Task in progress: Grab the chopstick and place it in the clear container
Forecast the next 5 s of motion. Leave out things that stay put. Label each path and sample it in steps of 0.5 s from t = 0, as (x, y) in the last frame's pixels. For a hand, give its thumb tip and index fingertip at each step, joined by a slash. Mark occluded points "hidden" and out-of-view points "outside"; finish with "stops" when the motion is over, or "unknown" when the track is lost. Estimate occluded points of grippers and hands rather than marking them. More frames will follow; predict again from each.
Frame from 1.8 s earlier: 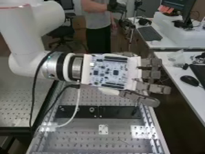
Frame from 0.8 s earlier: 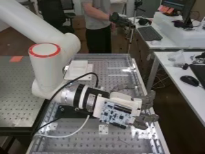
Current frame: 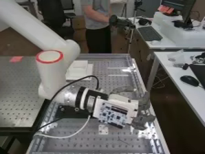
five-fingered robot hand: (134, 89)/(147, 92) (134, 91)/(143, 93) (134, 90)/(144, 92) (134, 92)/(145, 93) (135, 92)/(145, 94) (136, 92)/(144, 93) (136, 91)/(143, 92) (135, 94)/(141, 93) (135, 96)/(140, 94) (135, 96)/(140, 93) (137, 96)/(141, 93)

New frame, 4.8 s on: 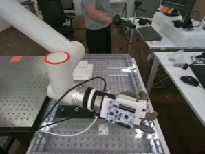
wooden chopstick: (137, 98) (137, 98) hidden hidden hidden (115, 44) (118, 44) (118, 50) (118, 54) (117, 57) (117, 62)
five-fingered robot hand: (136, 96)/(141, 93) (139, 92)/(143, 89) (141, 73)/(147, 71) (136, 51)/(142, 50) (124, 43)/(130, 42) (116, 39)/(121, 38) (117, 44)/(122, 43) (115, 55)/(121, 52) (114, 57)/(121, 55) (114, 59)/(121, 58) (114, 58)/(122, 59)
human hand in black glove on the left: (129, 24)/(134, 26) (128, 19)/(133, 21) (126, 8)/(131, 9) (124, 1)/(129, 2) (120, 2)/(124, 3) (118, 3)/(122, 5) (119, 4)/(122, 8) (117, 6)/(121, 11) (117, 7)/(120, 12) stops
bare human hand on the right: (114, 26)/(113, 30) (115, 26)/(113, 30) (116, 26)/(114, 30) (117, 26)/(115, 30) outside outside outside (117, 25)/(115, 29) (117, 26)/(116, 30) stops

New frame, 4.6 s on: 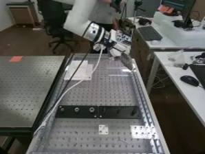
wooden chopstick: (117, 58) (117, 63) (118, 68) stops
five-fingered robot hand: (114, 59)/(121, 58) (114, 58)/(122, 60) (114, 58)/(123, 61) (121, 43)/(139, 44) (119, 24)/(146, 20) (109, 14)/(138, 7) (104, 15)/(137, 6) (108, 17)/(148, 9) (110, 17)/(153, 10) (110, 17)/(155, 11) (111, 18)/(155, 11)
bare human hand on the right: (118, 26)/(117, 30) (118, 26)/(117, 31) (119, 27)/(118, 31) outside (119, 28)/(117, 33) (121, 28)/(119, 32) (131, 27)/(133, 31) (141, 30)/(147, 33) (143, 33)/(151, 35) stops

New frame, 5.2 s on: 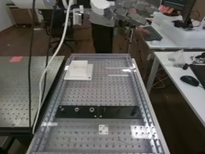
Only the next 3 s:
five-fingered robot hand: (111, 18)/(155, 11) (112, 18)/(156, 11) (113, 17)/(157, 9) (113, 16)/(158, 8) (113, 16)/(157, 7) stops
bare human hand on the right: (144, 32)/(151, 34) (144, 32)/(151, 34) (144, 32)/(151, 33) (144, 31)/(151, 32) (142, 31)/(149, 31) (141, 30)/(148, 29) (140, 29)/(147, 28)

